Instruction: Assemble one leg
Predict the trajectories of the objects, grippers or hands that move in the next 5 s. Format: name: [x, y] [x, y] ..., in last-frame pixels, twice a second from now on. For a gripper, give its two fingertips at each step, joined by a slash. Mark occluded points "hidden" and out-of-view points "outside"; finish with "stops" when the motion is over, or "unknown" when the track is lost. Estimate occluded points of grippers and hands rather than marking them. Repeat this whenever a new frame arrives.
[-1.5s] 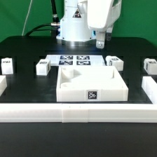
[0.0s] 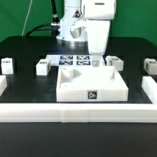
white square tabletop: [90, 82] [90, 82] [90, 82] [87, 82] [98, 85] [109, 88] [115, 90] stops
gripper: [95, 66]/[95, 58] [94, 76]/[94, 67] [94, 73]/[94, 69] [94, 72]/[94, 71] [98, 73]/[98, 72] [115, 78]/[114, 77] [118, 79]/[118, 78] [119, 82]/[116, 75] [119, 84]/[116, 74] [125, 62]/[125, 56] [125, 60]/[129, 54]

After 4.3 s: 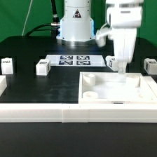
white table leg with tags: [151, 66] [151, 66] [151, 66] [151, 66] [151, 66] [151, 66] [151, 66] [151, 66] [151, 66] [151, 66] [150, 62]
gripper: [121, 75]/[120, 67] [127, 60]/[127, 54] [123, 59]/[136, 54] [137, 57]/outside [141, 56]/outside [139, 58]/outside [140, 58]/outside [142, 64]/outside [141, 66]/outside [146, 66]/[156, 66] [146, 65]/[155, 65]

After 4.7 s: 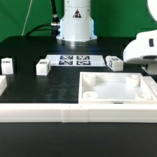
white table leg with tags: [150, 66] [150, 59] [150, 52] [150, 45] [135, 41] [132, 42] [139, 50] [146, 59] [144, 66] [146, 73] [147, 76]
gripper: [146, 66]/[156, 66] [145, 53]/[155, 53] [142, 40]/[152, 41] [145, 44]/[155, 44] [126, 40]/[138, 38] [126, 38]/[138, 37] [133, 52]/[146, 51] [138, 55]/[151, 54] [140, 65]/[153, 64] [136, 71]/[149, 70] [141, 74]/[153, 73]

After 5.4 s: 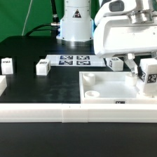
gripper: [140, 76]/[152, 75] [138, 78]/[152, 77] [131, 79]/outside [131, 67]/outside [134, 56]/outside [136, 64]/outside [135, 69]/outside [143, 67]/[156, 65] [143, 67]/outside [141, 67]/[155, 68] [143, 66]/[153, 68]

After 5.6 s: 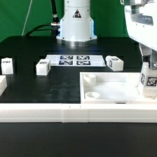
gripper: [148, 65]/[153, 68] [141, 64]/outside [137, 69]/outside [134, 73]/outside [142, 72]/[156, 72] [141, 72]/[156, 73] [142, 72]/[155, 75] [147, 71]/[154, 75] [145, 71]/[156, 77] [137, 71]/outside [133, 73]/outside

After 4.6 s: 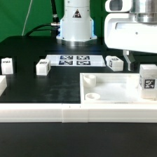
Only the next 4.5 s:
gripper: [136, 71]/outside [133, 73]/outside [137, 75]/outside [140, 75]/[155, 75] [142, 74]/[154, 77] [146, 74]/[152, 78] [147, 74]/[150, 78] [139, 72]/outside [135, 73]/outside [130, 76]/outside

